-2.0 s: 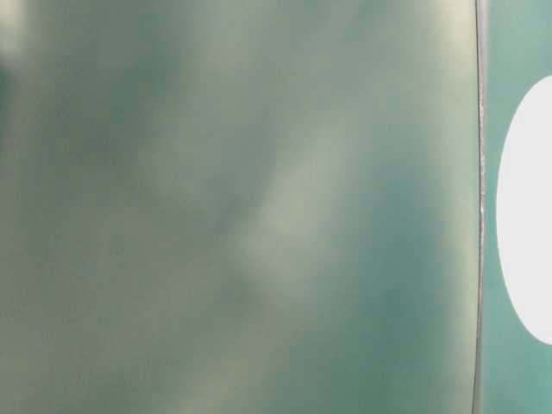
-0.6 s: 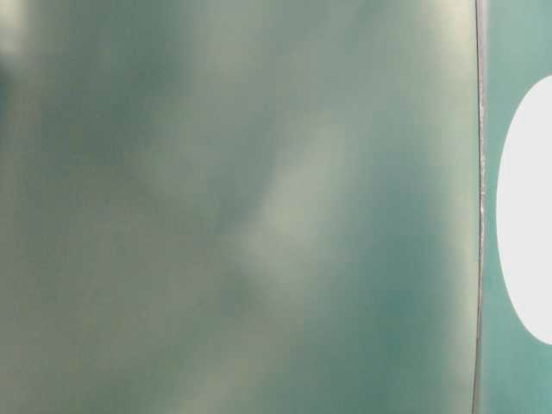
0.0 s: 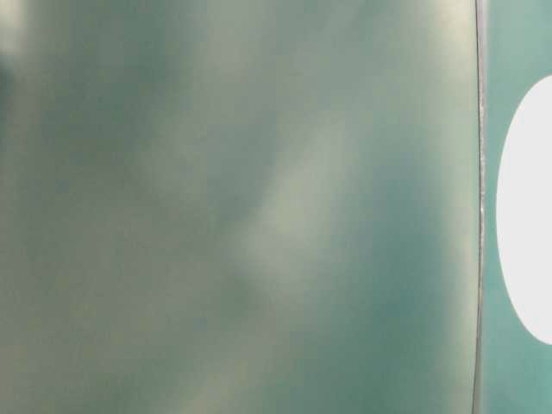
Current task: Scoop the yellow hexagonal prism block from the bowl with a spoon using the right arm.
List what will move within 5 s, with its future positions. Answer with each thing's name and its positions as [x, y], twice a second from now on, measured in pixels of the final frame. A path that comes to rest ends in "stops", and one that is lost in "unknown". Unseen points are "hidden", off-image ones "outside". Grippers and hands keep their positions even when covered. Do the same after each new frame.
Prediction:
robot's right gripper: outside outside outside outside outside [338, 2] outside outside outside outside outside

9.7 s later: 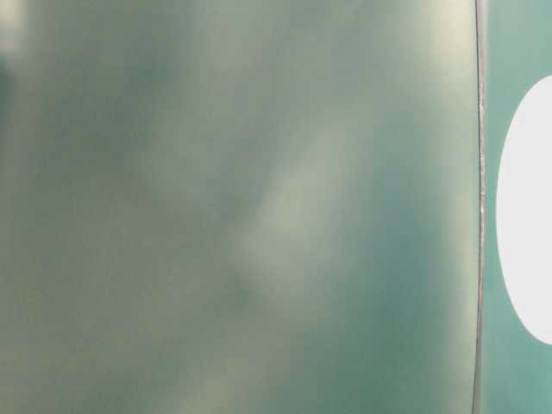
red plastic spoon: hidden hidden hidden [537, 52] [502, 63] [467, 77] [473, 92] [498, 112] [513, 112] [518, 102] [528, 112]
robot's right gripper: outside outside outside outside outside outside [402, 30] [433, 89] [475, 103] [485, 101] [502, 114]

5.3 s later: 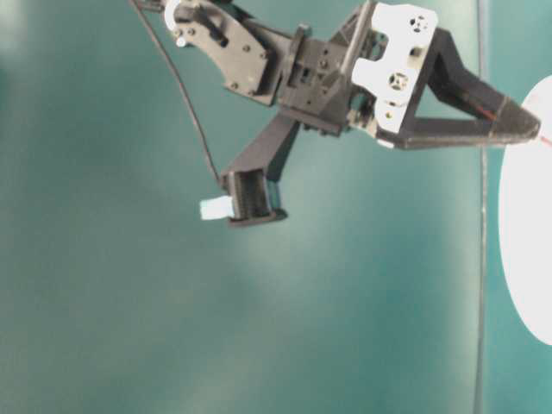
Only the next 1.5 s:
red plastic spoon: [526, 130] [526, 122] [526, 114] [526, 106]
robot's right gripper: [496, 135] [491, 161] [508, 161] [521, 157]

